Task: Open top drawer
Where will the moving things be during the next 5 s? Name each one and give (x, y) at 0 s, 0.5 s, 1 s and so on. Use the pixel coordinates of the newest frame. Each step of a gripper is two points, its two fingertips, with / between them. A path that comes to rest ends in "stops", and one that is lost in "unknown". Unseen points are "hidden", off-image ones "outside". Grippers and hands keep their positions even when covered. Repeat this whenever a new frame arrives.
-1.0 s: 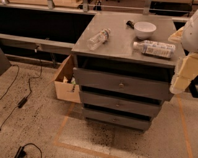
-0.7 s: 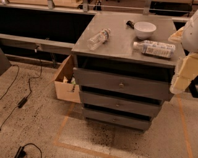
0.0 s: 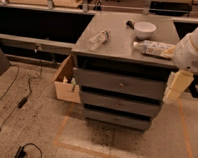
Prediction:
gray top drawer: (125, 77) (125, 77) (125, 77) (125, 77) (125, 77) (125, 77) (125, 77) (125, 77) (125, 78) (124, 82) (124, 84)
robot gripper: (161, 54)/(166, 102) (146, 65)/(156, 107) (137, 73)/(147, 110) (134, 72)/(141, 106) (133, 70)/(139, 103) (134, 69)/(137, 100) (134, 69)/(136, 99) (135, 74)/(136, 100) (134, 76)/(134, 95) (137, 84)/(137, 92) (137, 88)/(137, 92)

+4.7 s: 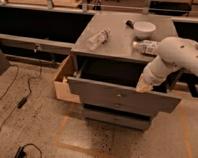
gray top drawer: (124, 84) (124, 84) (124, 85) (124, 85) (124, 85) (124, 85) (124, 85) (124, 87) (123, 92) (122, 95) (122, 97)
robot gripper: (138, 87)/(138, 91) (137, 88)/(137, 92) (136, 89)/(136, 93) (135, 85)/(134, 88) (135, 81)/(135, 84) (133, 83)/(134, 86) (132, 85)/(132, 88) (133, 89)/(134, 92) (134, 98)/(135, 101) (135, 103)/(136, 106) (136, 101)/(137, 104)

